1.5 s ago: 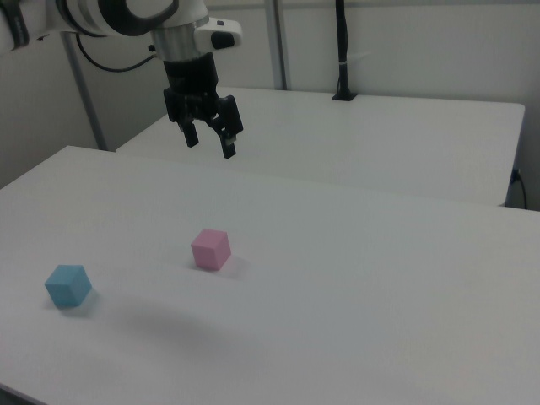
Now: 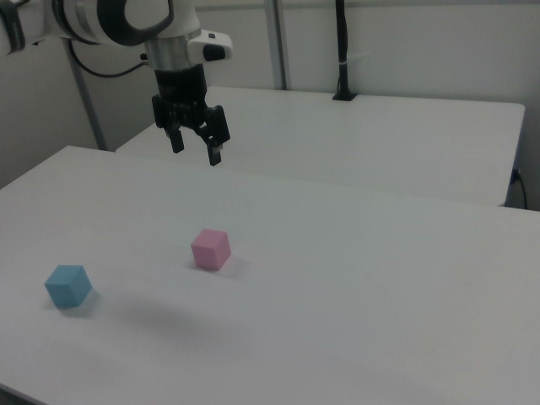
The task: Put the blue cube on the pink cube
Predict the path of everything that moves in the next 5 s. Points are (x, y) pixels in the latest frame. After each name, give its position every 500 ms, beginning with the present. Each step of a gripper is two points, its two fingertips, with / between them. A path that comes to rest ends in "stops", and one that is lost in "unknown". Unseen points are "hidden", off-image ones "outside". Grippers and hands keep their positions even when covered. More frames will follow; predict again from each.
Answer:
blue cube: (68, 285) (68, 285) (68, 285) (68, 285) (68, 285) (68, 284) (66, 282) (65, 279) (101, 212) (165, 204) (194, 215)
gripper: (216, 163)/(182, 153) (211, 152)/(176, 143) (196, 167)/(160, 162) (202, 203)/(165, 198) (119, 220)/(79, 219) (79, 249)/(40, 250) (85, 278)/(47, 281) (77, 282)/(53, 284) (107, 215)/(84, 214) (181, 200)/(159, 198) (209, 228)/(188, 225)

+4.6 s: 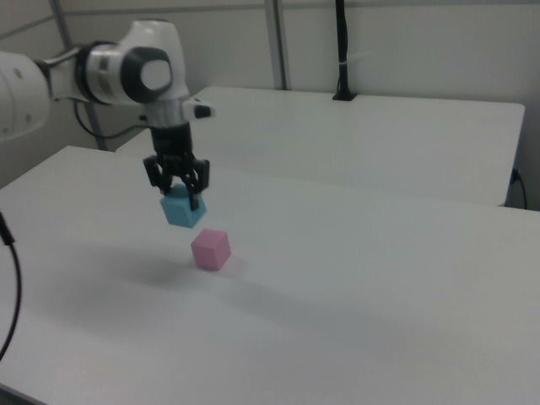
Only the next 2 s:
blue cube: (183, 206) (197, 218) (204, 224) stops
gripper: (196, 211)/(175, 209) (212, 229)/(191, 226) (217, 229)/(196, 226) (225, 224)/(191, 221) (199, 173)/(161, 169)

